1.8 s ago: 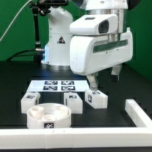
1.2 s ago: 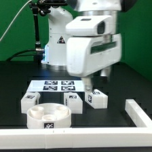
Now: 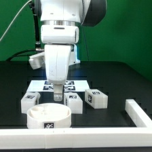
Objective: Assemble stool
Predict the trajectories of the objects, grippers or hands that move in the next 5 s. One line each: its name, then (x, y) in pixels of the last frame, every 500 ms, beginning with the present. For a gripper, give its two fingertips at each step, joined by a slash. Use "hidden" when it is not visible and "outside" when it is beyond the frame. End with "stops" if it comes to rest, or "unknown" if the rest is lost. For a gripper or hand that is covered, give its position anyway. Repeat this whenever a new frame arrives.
white round stool seat: (49, 117) (49, 117) (49, 117) (49, 117) (49, 117) (48, 117) (60, 118) (78, 119) (99, 119) (115, 121) (116, 121)
gripper: (58, 99)/(59, 93) (51, 104)/(51, 97) (48, 111)/(48, 102) (48, 113)/(49, 104) (49, 109)/(49, 108) (49, 109)/(49, 108) (54, 110)/(54, 110) (74, 110)/(74, 110) (98, 110)/(98, 110) (113, 113)/(113, 113) (116, 114)/(115, 112)

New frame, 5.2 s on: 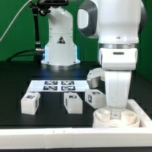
gripper: (115, 115)/(115, 109) (110, 97)/(112, 90) (99, 96)/(104, 90) (92, 95)/(107, 91) (94, 95)/(116, 91) (87, 96)/(111, 93) (88, 95)/(112, 93) (85, 93)/(108, 93) (85, 93)/(108, 92) (91, 94)/(114, 92) (90, 102)/(113, 100)

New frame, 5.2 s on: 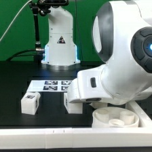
white stool leg with tags: (96, 99) (96, 98) (96, 91) (97, 82) (101, 82) (105, 86) (108, 85) (112, 82) (114, 90) (119, 95) (123, 99)
gripper: (90, 102)/(113, 101) (95, 102)/(108, 101) (94, 98)/(106, 97) (94, 80)/(106, 80) (97, 88)/(110, 87) (101, 84)/(115, 83) (102, 82)/(117, 81) (105, 67)/(121, 66) (111, 75)/(126, 75) (114, 80)/(128, 80) (118, 84)/(131, 85)

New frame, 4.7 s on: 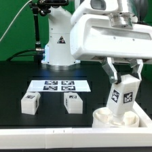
white stool leg with tags: (123, 97) (123, 100) (123, 101) (123, 103) (122, 104) stops
gripper: (118, 82)/(132, 82) (120, 85)/(133, 85) (121, 86)/(134, 86) (120, 89)/(132, 89) (119, 92)/(131, 92) (118, 93)/(131, 93) (113, 87)/(138, 88) (112, 84)/(138, 84) (115, 88)/(139, 86) (119, 88)/(142, 84) (119, 89)/(137, 84)

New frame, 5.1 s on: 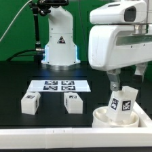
white stool leg with tags: (122, 105) (122, 105) (122, 105) (122, 105) (121, 104) (120, 104) (118, 104) (117, 105) (115, 106) stops
gripper: (119, 89)/(135, 83) (122, 91)/(125, 85) (130, 95)/(117, 87) (129, 99)/(108, 90) (122, 97)/(112, 92) (120, 97)/(112, 92) (114, 96)/(113, 92) (112, 96)/(118, 93) (106, 96)/(119, 94) (107, 96)/(123, 95) (107, 95)/(124, 96)

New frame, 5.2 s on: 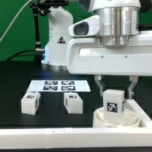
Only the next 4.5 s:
white stool leg with tags: (114, 107) (117, 107) (124, 106) (129, 106) stops
gripper: (108, 96)/(125, 97) (115, 95)/(128, 98) (125, 95)/(133, 98) (133, 94)/(138, 99) (133, 86)/(146, 92) (129, 87)/(151, 91) (129, 81)/outside (127, 83)/outside (129, 85)/outside (132, 87)/(151, 81)

